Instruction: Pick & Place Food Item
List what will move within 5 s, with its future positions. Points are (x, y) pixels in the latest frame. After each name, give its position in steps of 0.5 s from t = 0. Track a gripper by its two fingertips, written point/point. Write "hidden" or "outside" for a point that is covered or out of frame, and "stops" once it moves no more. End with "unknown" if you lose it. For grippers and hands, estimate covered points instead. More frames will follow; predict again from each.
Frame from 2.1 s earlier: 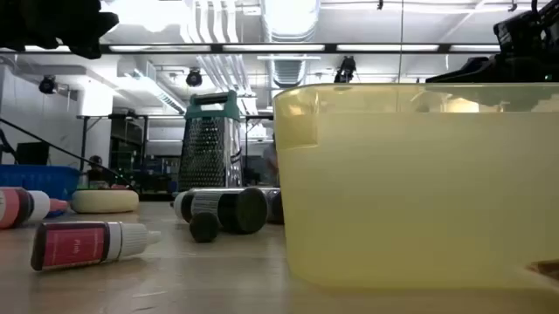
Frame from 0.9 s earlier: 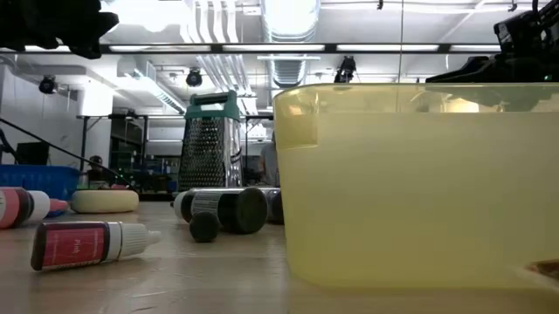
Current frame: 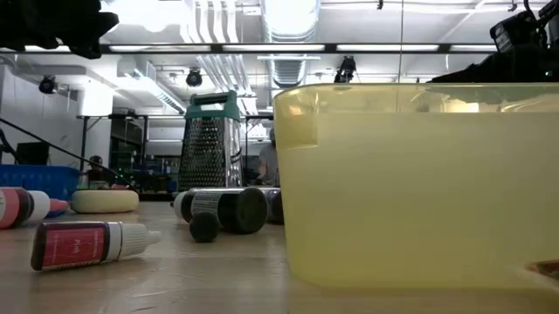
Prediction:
robot's right gripper: (432, 83)/(426, 86) (432, 83)/(425, 85) (432, 85)/(425, 90) (432, 86)/(425, 89) (436, 56)/(428, 58) (402, 43)/(393, 53) (329, 22)/(323, 46) (282, 37)/(286, 63) (258, 69)/(274, 93) (258, 92)/(279, 112) (263, 151)/(285, 161)

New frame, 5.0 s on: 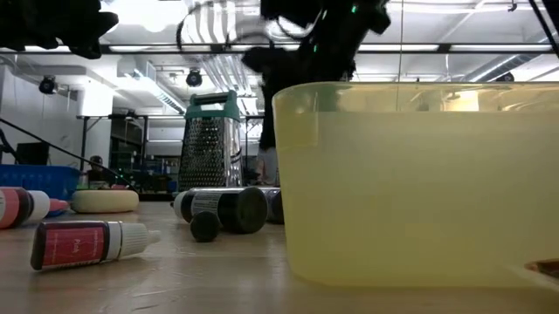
purple food coloring bottle: (274, 205) (274, 205) (274, 205) (274, 205) (274, 205) (274, 205) (274, 205) (275, 205) (277, 204) (277, 204) (275, 192)
translucent yellow plastic tub: (419, 184) (419, 184) (419, 184) (419, 184) (419, 184) (419, 184) (424, 184) (432, 183) stops
robot's right gripper: (263, 151)/(285, 161) (259, 170)/(281, 180) (250, 165)/(273, 176) (249, 167)/(271, 178) (246, 175)/(268, 186) (246, 185)/(268, 196) (251, 193)/(272, 203) (253, 200)/(273, 209) (253, 200)/(273, 209) (257, 202)/(270, 208) (256, 200)/(268, 206)

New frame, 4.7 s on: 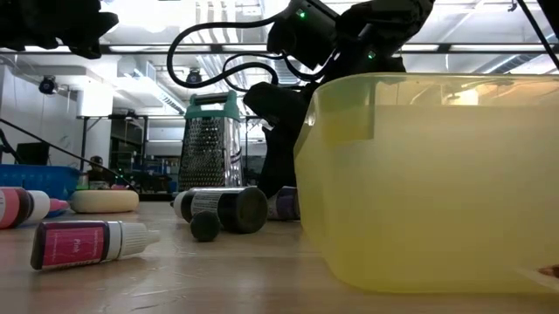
purple food coloring bottle: (278, 203) (273, 184) hidden hidden hidden hidden hidden hidden hidden hidden hidden
robot's right gripper: (258, 202)/(269, 208) (255, 192)/(266, 198) (271, 142)/(282, 149) (337, 119)/(347, 122) (370, 95)/(380, 98) (390, 99)/(400, 100) (388, 125)/(397, 125) (386, 149)/(395, 148) (392, 149)/(402, 148) (393, 141)/(403, 141) (399, 171)/(409, 170)

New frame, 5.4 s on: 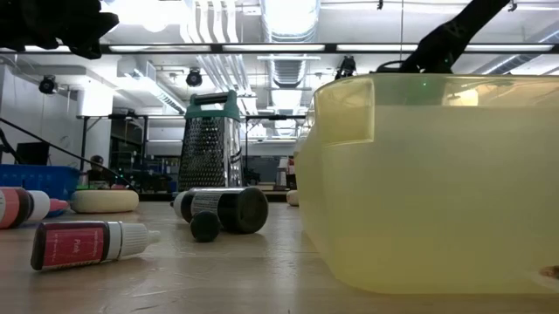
robot's right gripper: (401, 185)/(411, 185) (398, 188)/(408, 189) (395, 168)/(406, 169) (414, 182)/(424, 182) (415, 198)/(426, 197) (416, 198)/(427, 197) (414, 199)/(430, 197) (411, 199)/(434, 197) (411, 199)/(434, 197) (412, 191)/(432, 190) (401, 174)/(420, 174)

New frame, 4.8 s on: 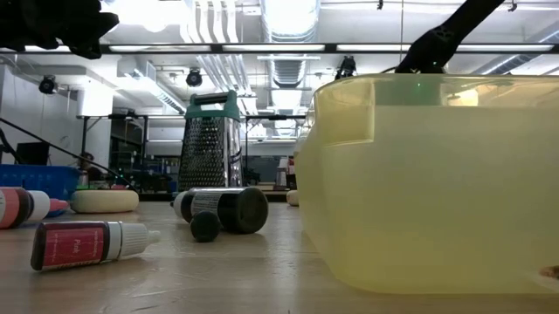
robot's right gripper: (408, 182)/(427, 180) (390, 152)/(408, 153) (376, 89)/(393, 97) (352, 48)/(363, 64) (329, 75)/(340, 89) (281, 104)/(289, 118) (262, 93)/(271, 115) (252, 80)/(263, 107) (238, 115)/(258, 136) (213, 126)/(238, 146) (199, 143)/(232, 164)

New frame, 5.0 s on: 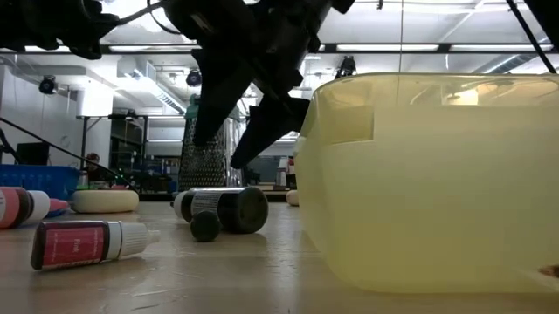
large black food coloring bottle: (221, 209) (221, 209) (221, 209) (220, 209) (218, 209) (217, 209) (216, 208) (219, 192) (219, 166) (216, 118) (248, 96)
robot's right gripper: (199, 143)/(232, 164) (195, 141)/(229, 162) (200, 154)/(233, 170) (193, 185)/(228, 204) (185, 217)/(221, 234) (192, 223)/(219, 235) (194, 224)/(217, 234) (203, 205)/(224, 215) (196, 162)/(214, 174) (197, 114)/(212, 127) (235, 94)/(249, 105)

